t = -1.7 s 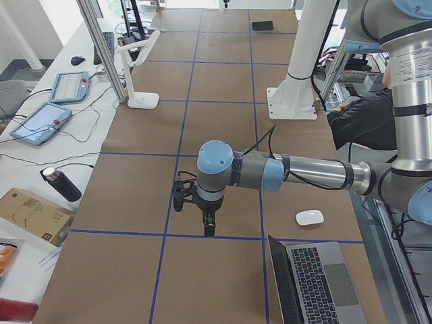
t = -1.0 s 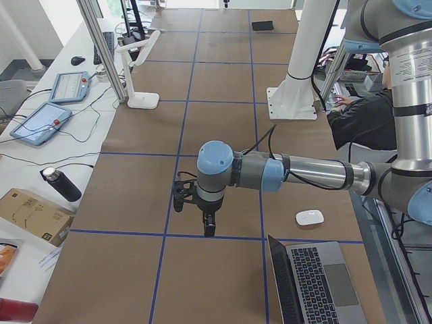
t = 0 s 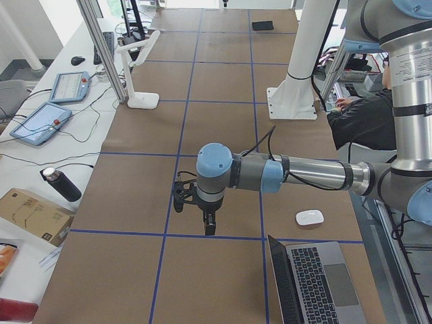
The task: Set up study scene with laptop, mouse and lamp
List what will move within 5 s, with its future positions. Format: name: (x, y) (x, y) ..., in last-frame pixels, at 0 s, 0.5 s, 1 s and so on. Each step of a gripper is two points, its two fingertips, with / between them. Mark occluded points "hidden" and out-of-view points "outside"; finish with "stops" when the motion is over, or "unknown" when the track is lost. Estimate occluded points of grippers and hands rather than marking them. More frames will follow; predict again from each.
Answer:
grey laptop: (313, 286) (313, 286) (313, 286) (313, 286) (313, 286) (313, 286) (313, 286) (313, 286) (312, 286) (311, 285) (296, 282)
robot's left gripper: (208, 231)/(206, 206) (209, 234)/(207, 209) (219, 243)/(210, 219) (240, 251)/(220, 232) (276, 268)/(250, 255) (282, 277)/(255, 267) (280, 285)/(252, 276) (285, 290)/(258, 282) (286, 291)/(260, 284) (276, 287)/(270, 285) (276, 279)/(271, 278)

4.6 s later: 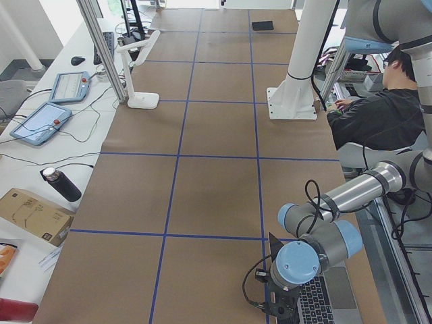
grey laptop: (311, 285) (290, 281) (270, 277) (250, 273) (227, 234) (214, 194) (212, 156) (216, 131) (224, 118) stops
robot's left gripper: (277, 285)/(271, 283) (274, 277)/(270, 276) (260, 270)/(259, 270) (235, 254)/(233, 254) (205, 209)/(204, 209) (188, 150)/(186, 150) (188, 114)/(187, 114) (191, 93)/(190, 93) (203, 88)/(202, 88) stops

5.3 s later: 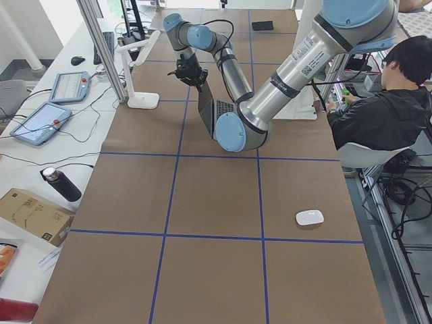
grey laptop: (222, 117) (215, 120) (211, 121) (207, 122) (204, 123) stops
robot's left gripper: (201, 92)/(201, 92) (194, 97)/(194, 97) (186, 101)/(185, 101) (181, 101)/(180, 101) (180, 101)/(179, 101) (179, 100)/(178, 100) (180, 101)/(177, 101) (185, 99)/(169, 100) (184, 98)/(167, 99) (184, 101)/(166, 100) (183, 110)/(165, 104)

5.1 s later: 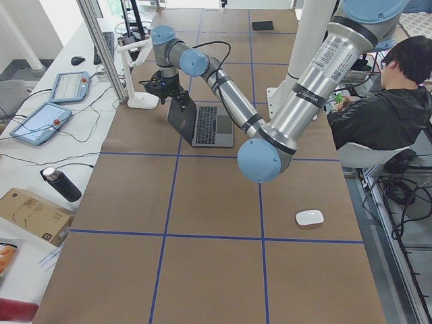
robot's left gripper: (182, 111)/(165, 105) (186, 114)/(170, 104) (196, 118)/(183, 107) (201, 131)/(192, 118) (202, 136)/(194, 122) (202, 133)/(195, 119) (203, 132)/(196, 118) (203, 132)/(196, 117) (203, 131)/(196, 116) (205, 128)/(197, 114) (205, 126)/(198, 112)
robot's right gripper: (224, 8)/(227, 5) (230, 13)/(232, 11) (241, 17)/(241, 15) (248, 19)/(244, 18) (251, 23)/(246, 23) (254, 25)/(248, 26) (257, 25)/(251, 26) stops

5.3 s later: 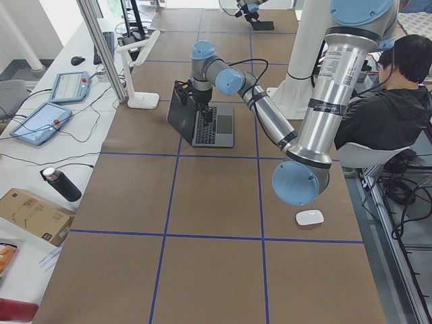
black mouse pad: (263, 26) (265, 26) (267, 26) (262, 25) (255, 24) (248, 25) (245, 30) (242, 35) (238, 41) (231, 54) (226, 66)
robot's left gripper: (206, 126)/(198, 112) (206, 126)/(198, 112) (206, 126)/(198, 112) (206, 126)/(199, 112) (206, 127)/(198, 113) (204, 129)/(196, 116) (204, 131)/(197, 118) (206, 139)/(199, 126) (208, 148)/(203, 134) (207, 155)/(203, 141) (205, 161)/(201, 147)
robot's right gripper: (260, 24)/(255, 26) (262, 24)/(257, 26) (262, 25)/(261, 26) (261, 25)/(261, 25) (256, 21)/(256, 21) (246, 19)/(246, 19) (238, 20)/(238, 20) (238, 28)/(238, 28) (236, 36)/(236, 36) (228, 50)/(228, 50) (221, 64)/(221, 64)

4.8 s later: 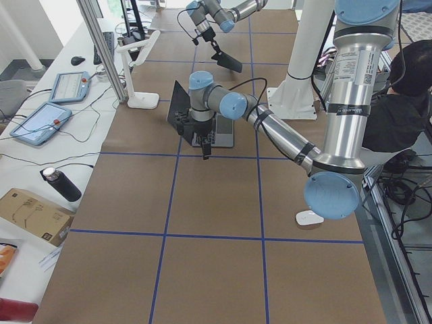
black mouse pad: (227, 61) (224, 71) (222, 80) (221, 84) (220, 86) stops
robot's left gripper: (206, 159)/(202, 145) (205, 163)/(201, 149) (205, 164)/(200, 150) (205, 164)/(200, 150) (204, 166)/(200, 152) (204, 166)/(200, 152) (204, 167)/(199, 153) stops
robot's right gripper: (224, 59)/(224, 58) (219, 70)/(219, 70) (216, 76)/(216, 76) (215, 81)/(215, 81) (214, 85)/(214, 85) (212, 87)/(212, 87) (212, 90)/(212, 90) (211, 91)/(211, 91) (211, 91)/(211, 90) (212, 91)/(211, 90) (210, 90)/(208, 87)

